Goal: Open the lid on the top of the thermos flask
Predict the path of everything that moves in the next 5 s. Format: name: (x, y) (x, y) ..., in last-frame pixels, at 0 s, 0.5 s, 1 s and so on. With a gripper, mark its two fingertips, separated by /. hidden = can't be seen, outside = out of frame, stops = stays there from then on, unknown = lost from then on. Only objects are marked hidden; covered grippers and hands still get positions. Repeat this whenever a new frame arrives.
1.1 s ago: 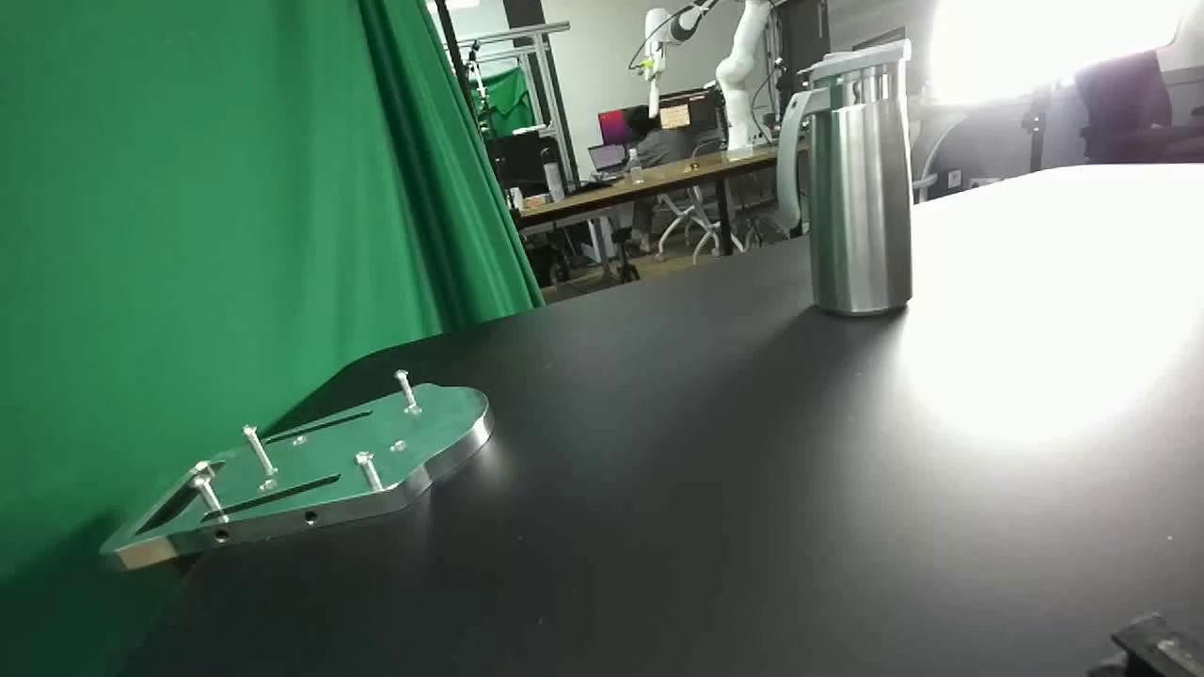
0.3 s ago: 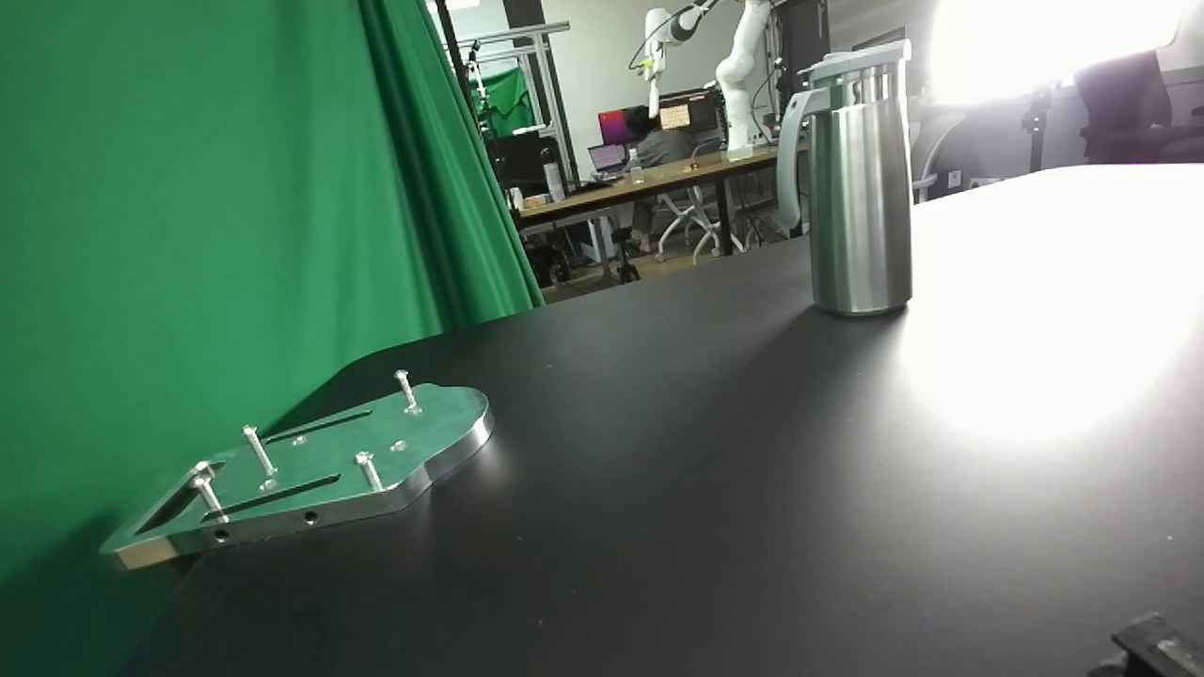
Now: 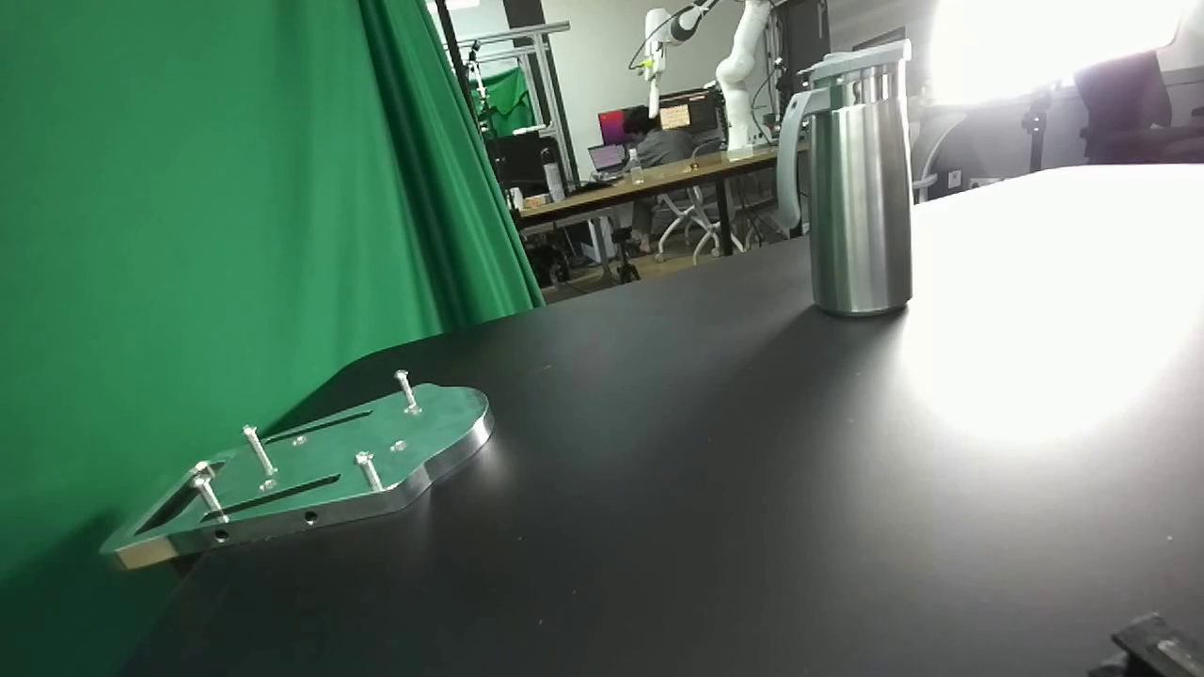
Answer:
black robot gripper: outside outside outside outside outside (830, 13)/(845, 11) (829, 36)/(843, 34) (827, 58)/(840, 56) (823, 44)/(837, 43) (818, 23)/(833, 21) outside

